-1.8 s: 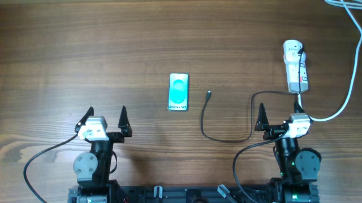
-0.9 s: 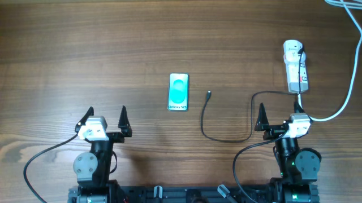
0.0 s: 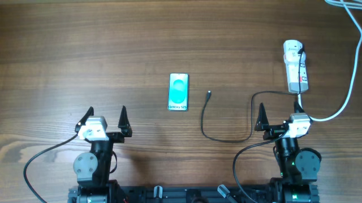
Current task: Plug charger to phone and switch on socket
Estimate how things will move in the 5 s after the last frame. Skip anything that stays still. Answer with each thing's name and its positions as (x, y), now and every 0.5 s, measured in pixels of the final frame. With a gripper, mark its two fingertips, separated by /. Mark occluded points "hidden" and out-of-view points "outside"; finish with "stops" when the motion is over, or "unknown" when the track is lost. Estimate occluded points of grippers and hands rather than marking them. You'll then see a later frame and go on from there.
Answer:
robot's left gripper: (93, 108)/(124, 107) (93, 108)/(124, 107) (93, 108)/(124, 107) (93, 108)/(124, 107) (93, 108)/(124, 107) (126, 109)/(149, 119) (131, 109)/(152, 136) (125, 81)/(147, 89) (151, 73)/(173, 73) (152, 86)/(182, 82) (158, 83)/(187, 80)

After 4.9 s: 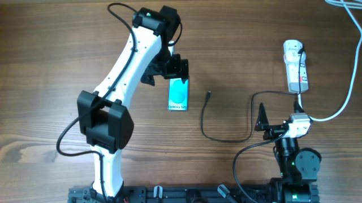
robot's left gripper: (156, 85)/(184, 82) (167, 83)/(195, 82) (166, 83)/(193, 82) (165, 87)/(191, 86) (166, 89)/(191, 89) (167, 89)/(192, 89) (167, 93)/(192, 92) (167, 95)/(191, 94) (169, 95)/(190, 95) stops

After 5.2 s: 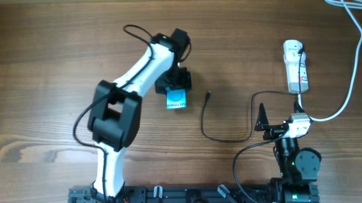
blue-screen Galaxy phone: (176, 90) (191, 82) (184, 69) (178, 56) (178, 54) (178, 54) (178, 54) (178, 54) (178, 54) hidden hidden
robot's left gripper: (167, 94)/(187, 91) (184, 89)/(199, 77) (182, 66)/(185, 47) (177, 63)/(177, 41) stops
robot's right gripper: (262, 104)/(293, 102) (262, 104)/(293, 102) (262, 104)/(293, 102) (262, 104)/(293, 102) (260, 104)/(291, 101) (251, 118)/(256, 105) (251, 105)/(268, 95) (223, 96)/(230, 85) (185, 89)/(220, 84) (166, 73)/(198, 71) (166, 66)/(188, 65)

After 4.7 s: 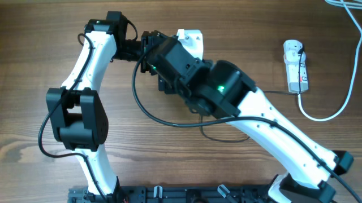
robot's left gripper: (177, 65)/(179, 43) (177, 65)/(179, 43) (177, 65)/(179, 43) (177, 65)/(179, 43) (177, 65)/(179, 43) (177, 65)/(179, 43) (178, 65)/(179, 43) (177, 65)/(179, 41) (178, 67)/(179, 35) (178, 65)/(179, 39) (178, 60)/(179, 44)
robot's right gripper: (166, 70)/(195, 68) (167, 64)/(187, 63) (171, 60)/(186, 60) (174, 56)/(189, 56) (173, 56)/(185, 56) (174, 57)/(182, 57) (175, 57)/(179, 57) (177, 56)/(178, 56) (178, 57)/(179, 57) (184, 60)/(184, 61) (183, 57)/(184, 58)

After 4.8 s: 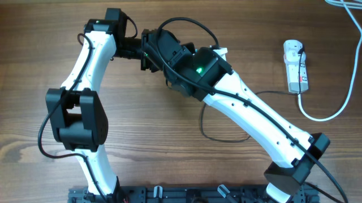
blue-screen Galaxy phone: hidden hidden hidden hidden hidden hidden (168, 65) (156, 72) (147, 76) stops
robot's left gripper: (178, 62)/(179, 42) (178, 59)/(179, 45) (178, 58)/(179, 46) (178, 55)/(178, 46) (178, 51)/(178, 50) (178, 53)/(178, 53) (166, 65)/(166, 65) (157, 71)/(157, 71) (144, 73)/(144, 73) stops
robot's right gripper: (185, 59)/(185, 60) (183, 55)/(183, 56) (181, 53)/(181, 54) (180, 54)/(180, 55) (180, 52)/(181, 57) (181, 31)/(200, 61) (233, 41)/(266, 57) (207, 79)/(231, 84) (204, 93)/(220, 97) (202, 102)/(215, 105) (202, 99)/(214, 102)

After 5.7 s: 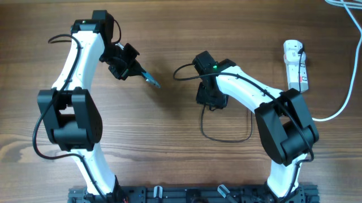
blue-screen Galaxy phone: (147, 76) (147, 76) (147, 76) (147, 76) (148, 73) (154, 56) (171, 38) (185, 33) (194, 33) (200, 36) (201, 37)
black charging cable: (252, 111) (252, 111) (252, 111) (252, 111) (251, 111) (250, 111) (245, 106) (243, 110) (239, 109) (238, 104) (239, 101)
robot's left gripper: (144, 74)/(144, 73) (144, 74)/(144, 73) (144, 73)/(144, 73) (144, 73)/(144, 73) (144, 73)/(144, 73) (151, 63)/(151, 63) (168, 32)/(168, 32) (188, 36)/(188, 36) (188, 32)/(188, 32) (199, 38)/(199, 38) (200, 39)/(200, 39)
robot's right gripper: (204, 102)/(215, 105) (204, 102)/(213, 104) (205, 102)/(212, 104) (207, 102)/(210, 103) (208, 102)/(208, 102) (205, 102)/(205, 102) (207, 91)/(207, 91) (204, 107)/(204, 107) (190, 103)/(190, 103) (196, 93)/(196, 93) (195, 88)/(195, 88)

